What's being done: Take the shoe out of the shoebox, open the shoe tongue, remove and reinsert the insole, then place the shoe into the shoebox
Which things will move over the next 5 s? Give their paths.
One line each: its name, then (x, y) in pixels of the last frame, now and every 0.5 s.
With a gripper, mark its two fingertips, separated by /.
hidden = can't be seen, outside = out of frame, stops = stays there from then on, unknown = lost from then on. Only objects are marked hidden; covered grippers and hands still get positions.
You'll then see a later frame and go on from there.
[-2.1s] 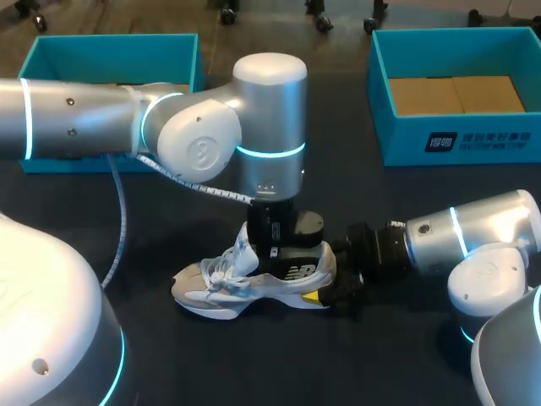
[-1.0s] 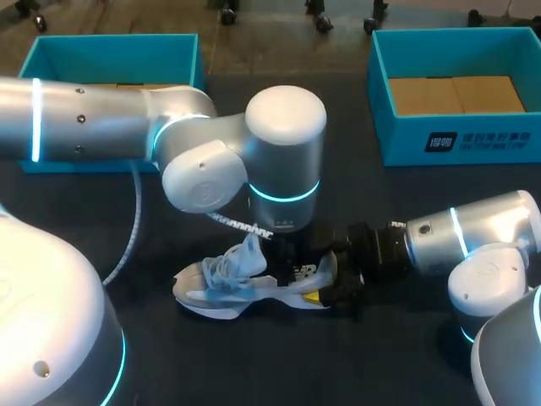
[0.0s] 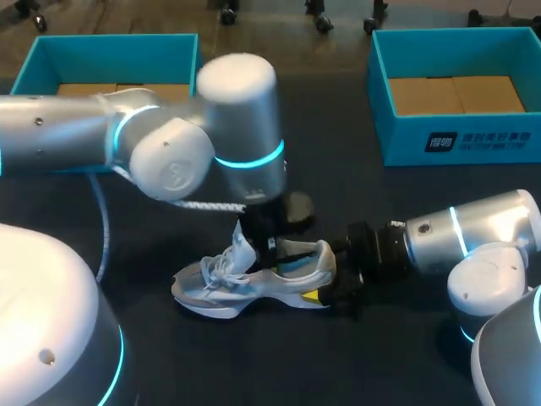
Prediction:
black and blue insole: (258, 271) (258, 266) (262, 261) (269, 261) (274, 262) stops
robot's left gripper: (270, 270)/(270, 271) (271, 262)/(271, 262) (280, 252)/(280, 252) (291, 248)/(294, 263) (290, 241)/(298, 279) (293, 247)/(302, 276) (305, 259)/(306, 262) (302, 263)/(304, 268) (296, 258)/(303, 280) (293, 255)/(301, 276) (292, 254)/(299, 274)

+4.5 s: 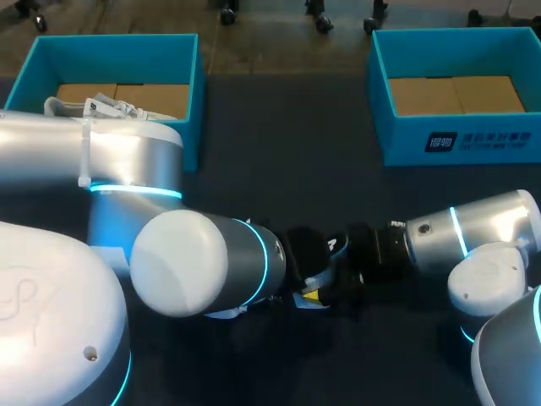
black and blue insole: (277, 264) (277, 264) (277, 264) (277, 263) (281, 255) (304, 248) (333, 219) (331, 198) (306, 178) (274, 164) (259, 140)
robot's left gripper: (293, 255)/(301, 276) (292, 254)/(299, 274) (294, 249)/(301, 268) (295, 252)/(301, 266) (305, 246)/(305, 247) (327, 239)/(327, 239) (352, 213)/(352, 213) (348, 193)/(348, 193) (323, 169)/(323, 169) (289, 165)/(289, 165) (271, 132)/(271, 133)

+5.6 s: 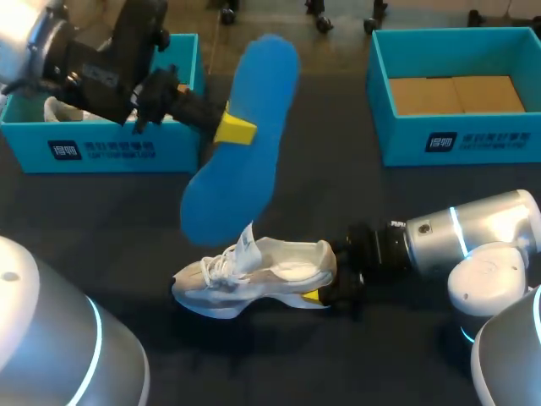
black and blue insole: (240, 144) (210, 124) (195, 124) (197, 119) (201, 107) stops
robot's left gripper: (252, 135)/(252, 135) (212, 114)/(212, 115) (191, 119)/(191, 119) (196, 103)/(196, 103) (200, 95)/(200, 96) stops
robot's right gripper: (302, 297)/(301, 264) (302, 297)/(301, 264) (302, 297)/(301, 264) (302, 297)/(301, 264) (308, 289)/(309, 250) (331, 281)/(329, 241) (333, 263)/(329, 226) (327, 262)/(326, 222) (321, 268)/(320, 227) (305, 253)/(301, 213) (293, 266)/(290, 227)

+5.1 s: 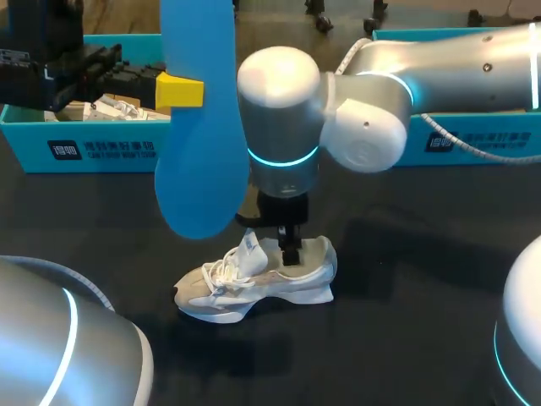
white sneaker: (256, 278) (255, 280) (255, 273) (262, 265) (276, 265) (290, 265) (298, 265) stops
robot's right gripper: (292, 265)/(289, 232) (292, 258)/(291, 253) (291, 249)/(291, 248) (298, 256)/(299, 254) (298, 251)/(300, 250) (313, 264)/(315, 264) (320, 269)/(323, 269) (319, 278)/(322, 278) (318, 286)/(320, 286) (298, 281)/(320, 285) (314, 253)/(352, 267)

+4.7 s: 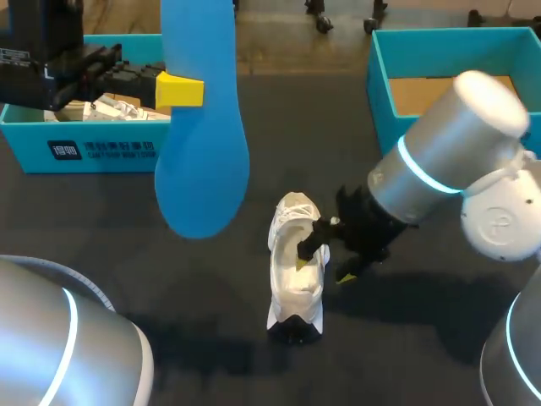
black and blue insole: (202, 104) (202, 104) (202, 104) (202, 104) (205, 95) (200, 92) (198, 97) (209, 115) (220, 118) (231, 123) (241, 128)
robot's left gripper: (201, 94)/(201, 94) (201, 94)/(201, 94) (201, 94)/(201, 94) (201, 94)/(201, 94) (203, 94)/(203, 94) (204, 99)/(204, 99) (197, 101)/(197, 102) (201, 121)/(201, 121) (218, 125)/(218, 125) (228, 129)/(228, 130) (237, 141)/(237, 142)
robot's right gripper: (298, 271)/(331, 280) (324, 249)/(361, 265) (331, 168)/(352, 199) (345, 158)/(348, 196) (317, 131)/(320, 172) (315, 124)/(321, 166) (315, 125)/(322, 166) (322, 112)/(325, 154) (323, 111)/(326, 154) (322, 111)/(326, 154) (318, 109)/(324, 153)

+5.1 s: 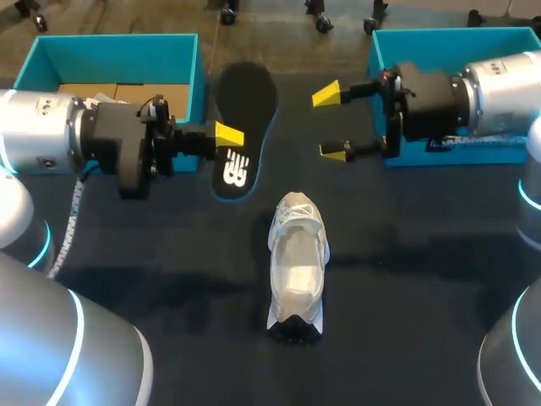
black and blue insole: (243, 129) (249, 133) (260, 135) (267, 137) (267, 137) (266, 138) (266, 137) (268, 139) (271, 143) (274, 148) (276, 151)
robot's left gripper: (241, 143)/(241, 143) (248, 142)/(248, 143) (266, 146)/(266, 146) (271, 147)/(271, 148) (271, 146)/(271, 146) (269, 147)/(269, 148) (269, 148)/(269, 148) (270, 147)/(270, 148) (268, 148)/(267, 159) (227, 128)/(212, 162) (232, 100)/(207, 136)
robot's right gripper: (313, 105)/(320, 149) (301, 103)/(308, 147) (278, 101)/(288, 146) (274, 120)/(280, 144) (274, 127)/(277, 141) (273, 128)/(276, 138) (273, 129)/(275, 135) (274, 129)/(275, 136) (276, 132)/(276, 134) (282, 147)/(282, 149) (282, 147)/(283, 148)

